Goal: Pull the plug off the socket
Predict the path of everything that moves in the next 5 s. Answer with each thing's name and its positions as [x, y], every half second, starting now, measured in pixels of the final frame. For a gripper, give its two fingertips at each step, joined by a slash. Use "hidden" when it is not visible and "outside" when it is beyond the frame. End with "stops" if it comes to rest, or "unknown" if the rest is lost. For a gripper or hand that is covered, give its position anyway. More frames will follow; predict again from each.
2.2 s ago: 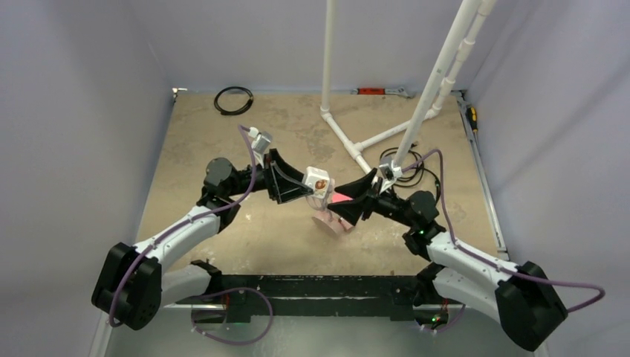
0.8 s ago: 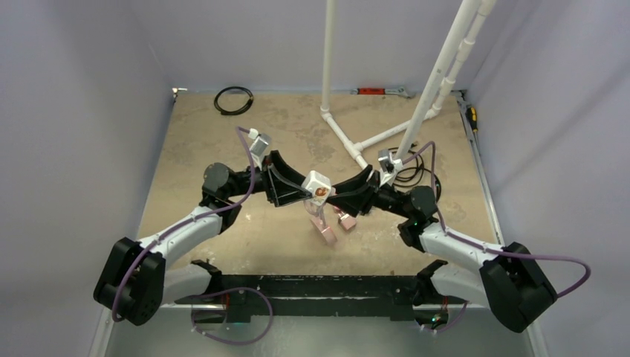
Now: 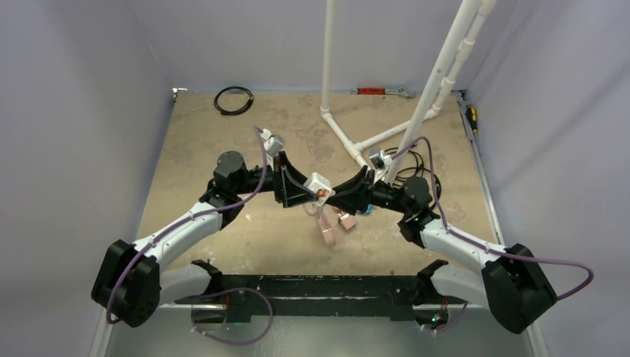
robot's left gripper: [315, 184]/[318, 196] [315, 186]/[319, 198] [318, 190]/[320, 201] [319, 195]/[320, 206] [315, 191]/[319, 202] [313, 187]/[318, 198] [318, 192]/[318, 204] [318, 198]/[317, 210] stops
robot's right gripper: [326, 199]/[327, 191] [324, 196]/[326, 188] [325, 199]/[327, 191] [326, 204]/[327, 194] [324, 199]/[326, 191] [326, 195]/[326, 195] [331, 213]/[334, 196] [335, 217]/[338, 190] [328, 217]/[331, 193] [322, 214]/[325, 195] [320, 212]/[321, 201]

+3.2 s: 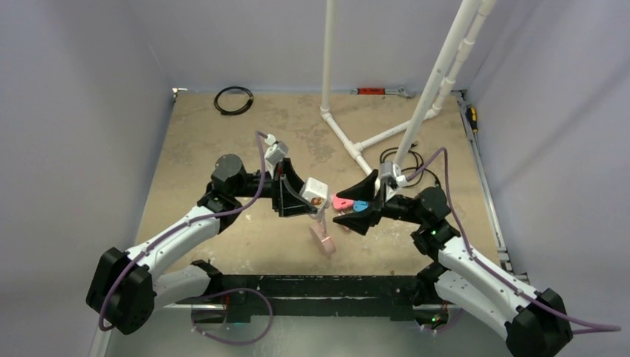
white cube socket: [314, 193] [314, 195] [314, 196] [315, 197] [315, 198] [315, 200] [315, 201] [315, 202] stops
robot's left gripper: [318, 195]/[317, 208] [319, 199]/[317, 212] [319, 201]/[318, 214] [318, 200]/[317, 214] [317, 201]/[317, 214] [318, 206]/[318, 219] [318, 204]/[318, 218] [313, 202]/[316, 216] [316, 204]/[318, 218] [318, 211]/[317, 225] [319, 212]/[318, 226]
robot's right gripper: [333, 218]/[336, 195] [332, 218]/[335, 192] [324, 216]/[327, 193] [320, 213]/[322, 199] [320, 212]/[321, 201] [321, 219]/[322, 208] [321, 216]/[322, 205] [315, 215]/[318, 205] [318, 217]/[320, 207] [321, 226]/[320, 215] [322, 226]/[322, 215]

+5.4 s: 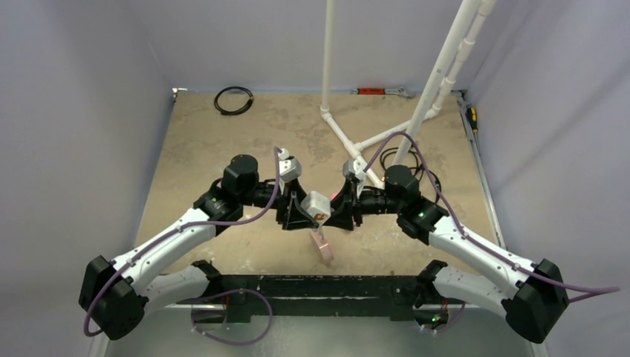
white cube socket: [316, 207] [315, 205] [314, 203] [313, 201] [312, 199] stops
pink round disc with cord: [322, 247] [321, 245] [320, 243] [320, 241] [319, 239] stops
robot's left gripper: [317, 206]/[319, 222] [314, 205]/[317, 220] [318, 207]/[319, 222] [320, 212]/[319, 227] [318, 206]/[319, 222] [315, 201]/[317, 216] [312, 194]/[314, 208] [313, 197]/[313, 212] stops
robot's right gripper: [320, 221]/[321, 211] [317, 219]/[319, 209] [321, 222]/[322, 211] [324, 228]/[324, 217] [321, 222]/[323, 211] [320, 221]/[324, 203] [329, 222]/[332, 195] [330, 220]/[331, 193] [327, 215]/[329, 190] [322, 212]/[324, 192] [320, 207]/[321, 195]

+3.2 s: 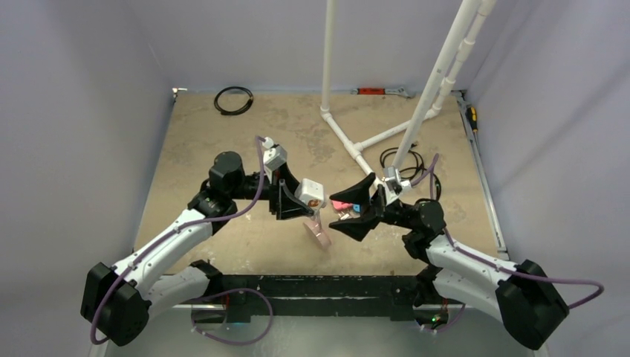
robot's right gripper: [330, 223]/[330, 196] [329, 218]/[331, 191] [325, 213]/[327, 191] [321, 211]/[323, 192] [320, 206]/[321, 196] [321, 214]/[321, 203] [321, 211]/[321, 201] [318, 210]/[319, 200] [320, 215]/[321, 204] [321, 219]/[321, 208] [317, 213]/[318, 203]

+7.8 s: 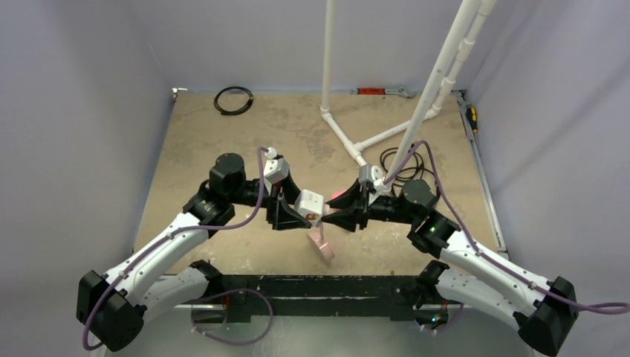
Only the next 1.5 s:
white cube socket: [309, 206] [305, 192] [299, 182] [304, 194]
robot's left gripper: [312, 204]/[311, 221] [307, 191]/[311, 207] [299, 181]/[307, 195] [307, 194]/[309, 210]
robot's right gripper: [322, 219]/[323, 207] [320, 208]/[323, 199] [321, 204]/[321, 203] [323, 211]/[323, 210]

